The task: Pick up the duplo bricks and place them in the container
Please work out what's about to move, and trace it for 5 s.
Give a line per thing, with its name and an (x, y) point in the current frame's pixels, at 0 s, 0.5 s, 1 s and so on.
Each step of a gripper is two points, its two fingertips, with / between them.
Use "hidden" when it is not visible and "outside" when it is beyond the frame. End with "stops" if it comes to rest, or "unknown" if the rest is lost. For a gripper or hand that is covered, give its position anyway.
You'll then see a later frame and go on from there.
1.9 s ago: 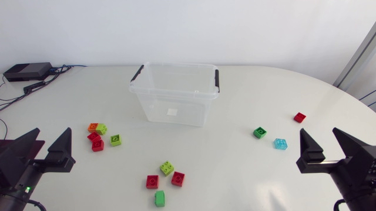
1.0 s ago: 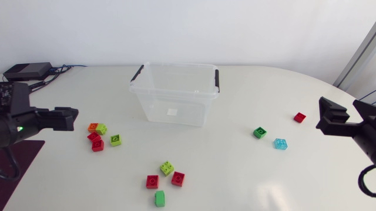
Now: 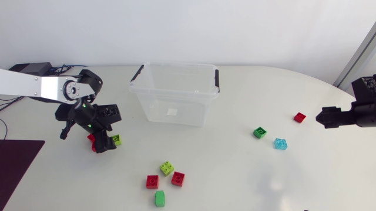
lime green duplo brick: (116, 140) (117, 132) (119, 124) (126, 117) (142, 112) (159, 106) (165, 104) stops
red duplo brick: (300, 117) (300, 117) (300, 117) (300, 117) (300, 117) (300, 117) (299, 117) (299, 117) (295, 121) (282, 87) (256, 62)
robot's left gripper: (112, 132)/(116, 151) (113, 136)/(113, 149) (120, 141)/(120, 147) (128, 81)/(131, 88) (161, 73)/(166, 78) (159, 65)/(174, 73) (103, 61)/(124, 70) (83, 90)/(104, 100) (84, 112)/(103, 123) (84, 126)/(102, 136) (74, 124)/(94, 128)
robot's right gripper: (311, 121)/(339, 119) (310, 110)/(335, 110) (313, 109)/(338, 111) (309, 112)/(333, 114) (302, 115)/(320, 113) (292, 122)/(305, 116) (298, 122)/(305, 118) (297, 124)/(303, 120) (294, 125)/(298, 123) (295, 97)/(300, 92) (256, 74)/(263, 68)

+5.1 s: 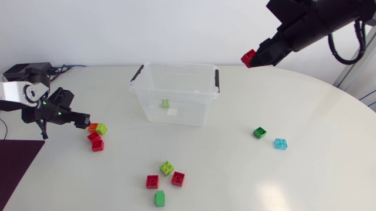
red duplo brick: (250, 59) (222, 59) (204, 62) (196, 99) (192, 114) stops
orange duplo brick: (93, 127) (93, 127) (93, 127) (91, 129) (103, 102) (122, 90) (141, 100) (160, 110) (167, 114) stops
translucent blue duplo brick: (280, 144) (280, 144) (280, 144) (280, 144) (280, 144) (280, 144) (280, 144) (280, 144) (282, 138) (282, 119) (259, 85)
robot's left gripper: (73, 122)/(93, 126) (79, 122)/(98, 125) (90, 127)/(106, 131) (94, 129)/(102, 131) (97, 102)/(104, 105) (137, 68)/(145, 70) (153, 64)/(162, 66) (130, 61)/(150, 65) (74, 80)/(96, 88) (78, 118)/(94, 132) (99, 125)/(113, 143)
robot's right gripper: (248, 69)/(255, 64) (221, 67)/(228, 63) (204, 70)/(211, 66) (192, 84)/(208, 73) (248, 100)/(269, 89) (274, 135)/(298, 127) (273, 148)/(297, 148) (269, 146)/(288, 148) (272, 145)/(281, 146) (275, 119)/(284, 119) (251, 89)/(260, 87)

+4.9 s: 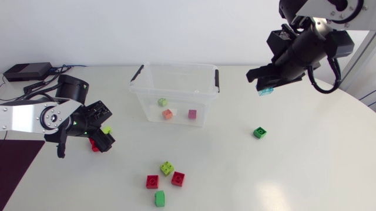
translucent blue duplo brick: (265, 90) (233, 69) (200, 71) (180, 90) (167, 101) stops
robot's left gripper: (98, 123)/(113, 141) (104, 126)/(116, 142) (102, 127)/(111, 139) (104, 131)/(109, 137) (107, 105)/(113, 112) (142, 78)/(148, 83) (103, 107)/(117, 122) (104, 121)/(117, 137) (102, 126)/(110, 137) (103, 133)/(108, 140) (106, 117)/(111, 125)
robot's right gripper: (258, 94)/(268, 92) (226, 72)/(235, 70) (195, 74)/(203, 71) (187, 76)/(209, 69) (248, 91)/(272, 85) (259, 125)/(279, 117) (257, 129)/(276, 121) (256, 139)/(274, 131) (257, 140)/(276, 132) (260, 142)/(276, 132) (254, 142)/(268, 132)

